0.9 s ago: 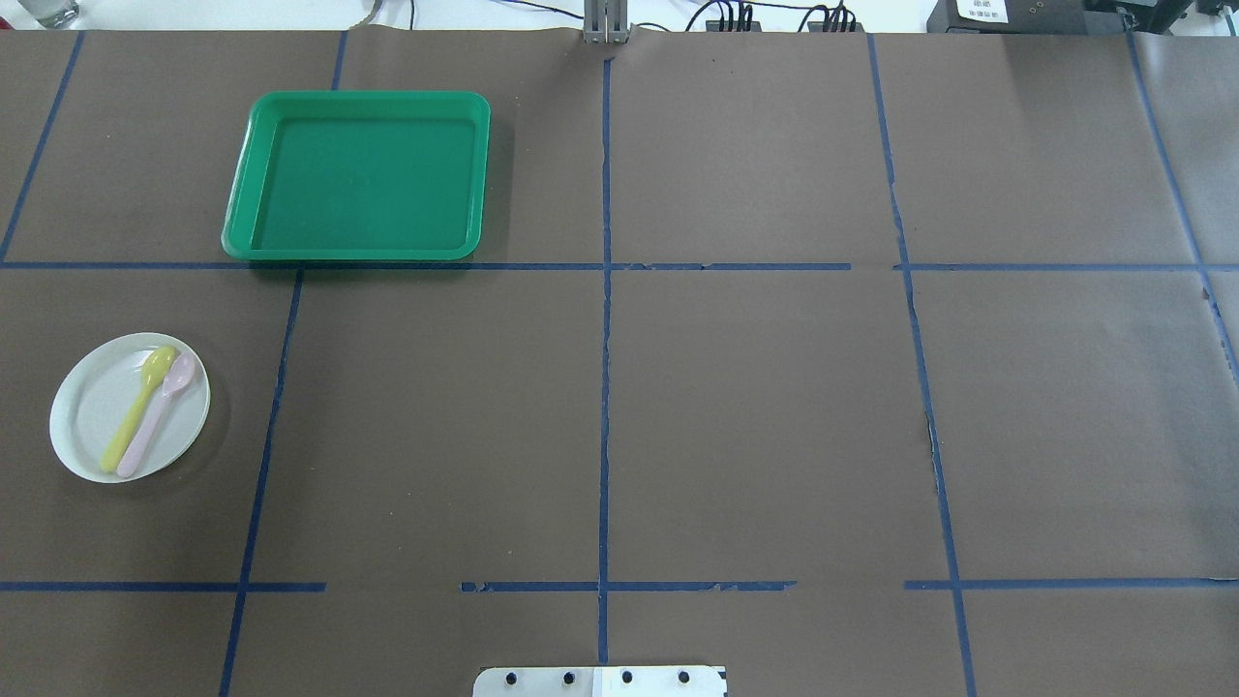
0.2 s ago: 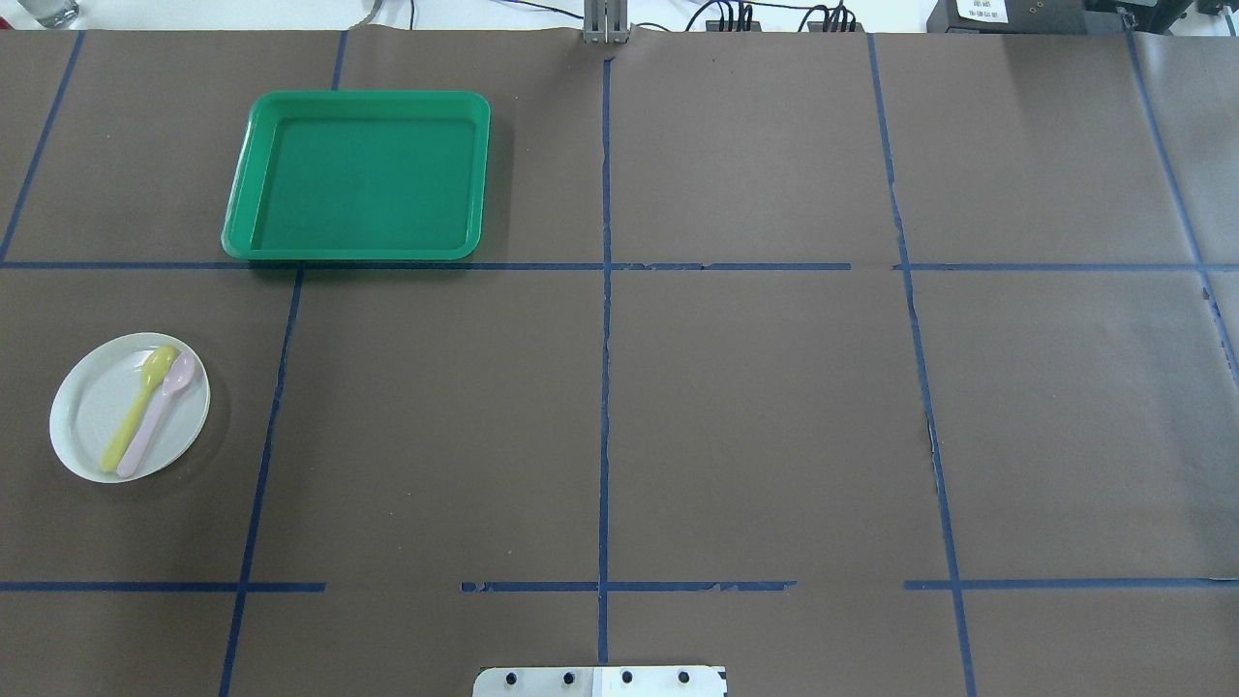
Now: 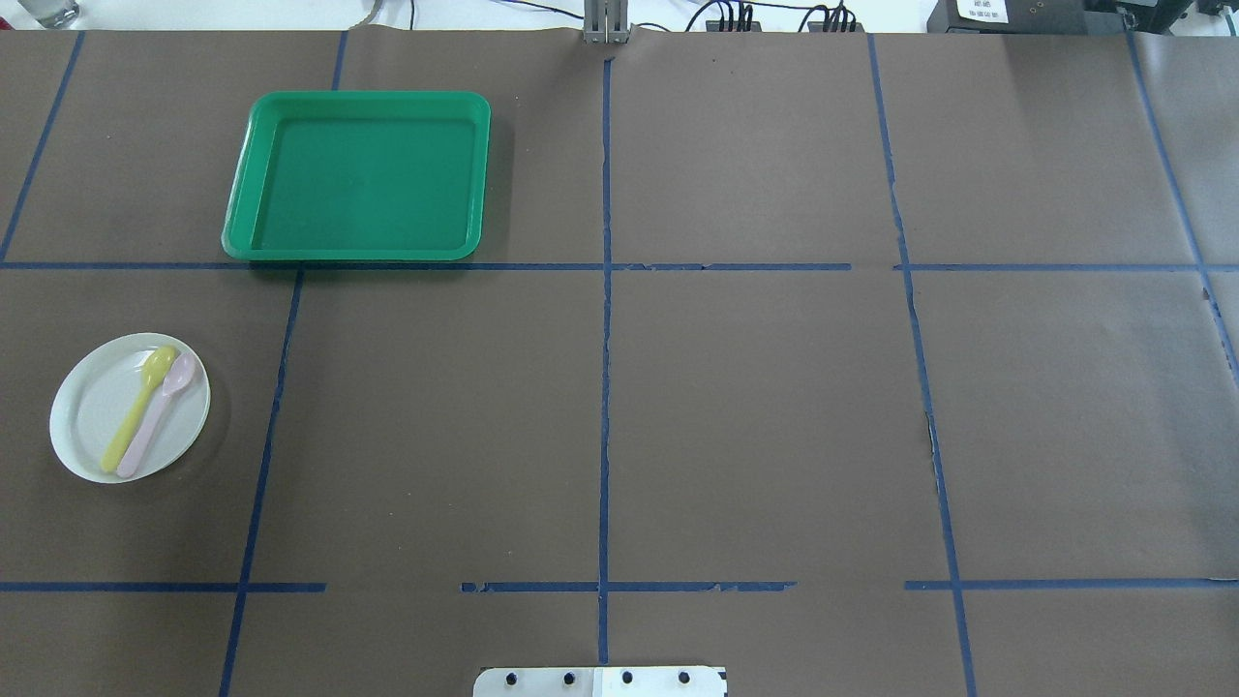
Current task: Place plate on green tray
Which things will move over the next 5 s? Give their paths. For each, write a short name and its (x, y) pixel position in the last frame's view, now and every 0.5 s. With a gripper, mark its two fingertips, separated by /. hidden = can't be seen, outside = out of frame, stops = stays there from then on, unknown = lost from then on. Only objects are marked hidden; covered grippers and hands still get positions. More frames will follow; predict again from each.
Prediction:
white plate: (130, 407) (130, 407) (130, 407) (130, 407) (134, 407) (189, 379) (280, 292) (343, 217) (350, 176) (352, 152) (358, 159)
yellow plastic spoon: (139, 407) (139, 407) (139, 407) (139, 407) (142, 405) (197, 379) (280, 295) (335, 223) (340, 182) (343, 157) (348, 164)
pink plastic spoon: (159, 410) (159, 410) (159, 410) (159, 410) (165, 409) (222, 379) (309, 289) (366, 212) (371, 173) (374, 149) (376, 156)
black robot gripper: outside (83, 381)/(27, 397) (90, 390)/(39, 404) (87, 398)/(49, 409) (79, 405)/(66, 410) (122, 382)/(116, 388) (217, 309)/(211, 314) (283, 242)/(277, 247) (289, 197)/(283, 203) (290, 166)/(283, 173) (306, 150)/(278, 168)

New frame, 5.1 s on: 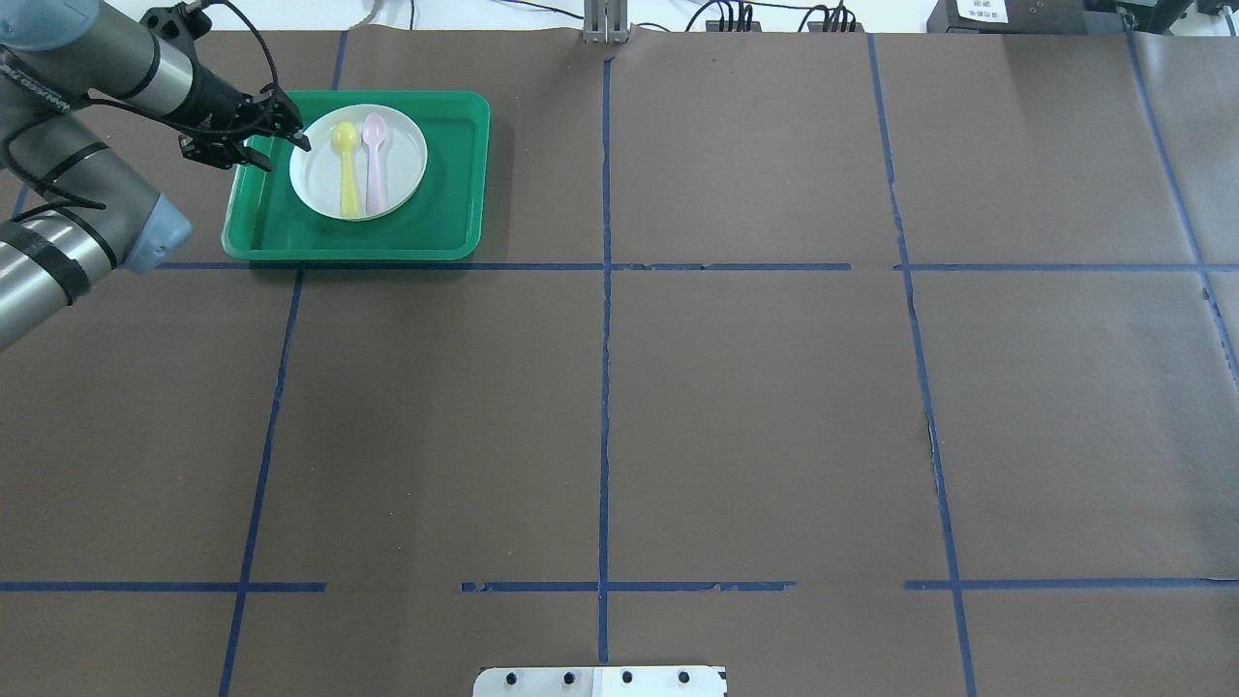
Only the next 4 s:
black robot gripper: (310, 147)/(273, 168) (248, 166)/(194, 193) (57, 217)/(20, 241) outside outside outside outside outside outside

